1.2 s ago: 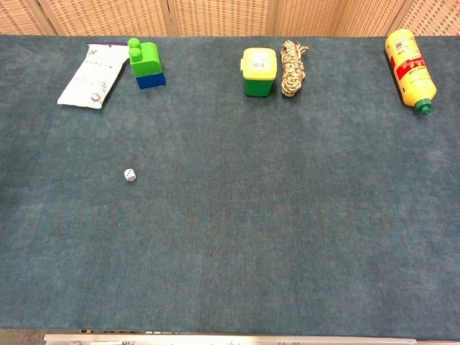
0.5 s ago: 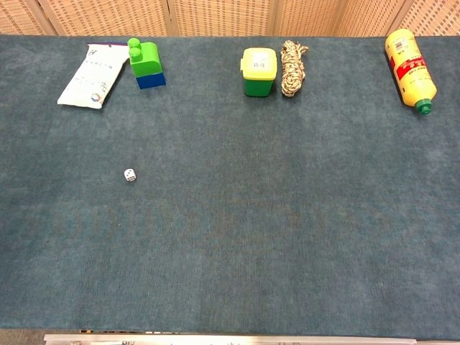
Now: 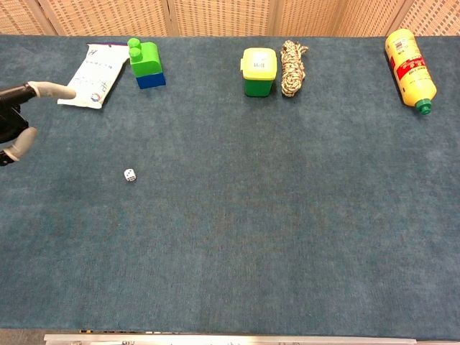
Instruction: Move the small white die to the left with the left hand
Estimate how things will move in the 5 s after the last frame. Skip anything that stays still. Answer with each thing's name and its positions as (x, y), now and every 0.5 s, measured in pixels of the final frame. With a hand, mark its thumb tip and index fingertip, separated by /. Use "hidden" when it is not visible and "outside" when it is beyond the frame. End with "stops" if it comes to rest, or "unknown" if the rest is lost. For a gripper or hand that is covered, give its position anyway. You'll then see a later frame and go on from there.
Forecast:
small white die: (130, 175) (130, 175) (130, 175) (130, 175) (130, 175) (130, 175) (129, 175) (123, 176) (114, 177) (110, 178) (106, 179)
white robot hand: (34, 129)/(75, 94) (76, 146)/(124, 123) (92, 161)/(143, 149) (100, 171)/(150, 162) (106, 177)/(153, 169) (106, 180)/(149, 171) (106, 180)/(144, 172) (94, 181)/(133, 172) (86, 182)/(126, 171) (87, 182)/(127, 172) (83, 183)/(121, 174)

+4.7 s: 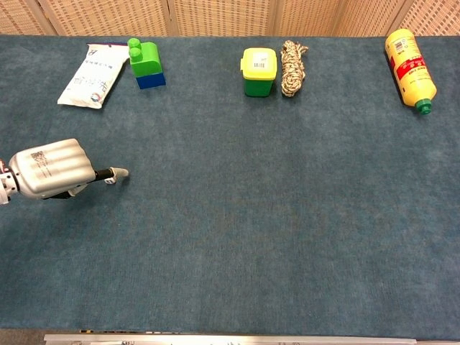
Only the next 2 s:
small white die: (110, 178) (104, 179) (97, 179) (89, 181) (87, 182)
white robot hand: (89, 182)/(127, 173) (78, 184)/(117, 174) (66, 184)/(105, 174) (55, 179)/(95, 167) (26, 164)/(60, 132)

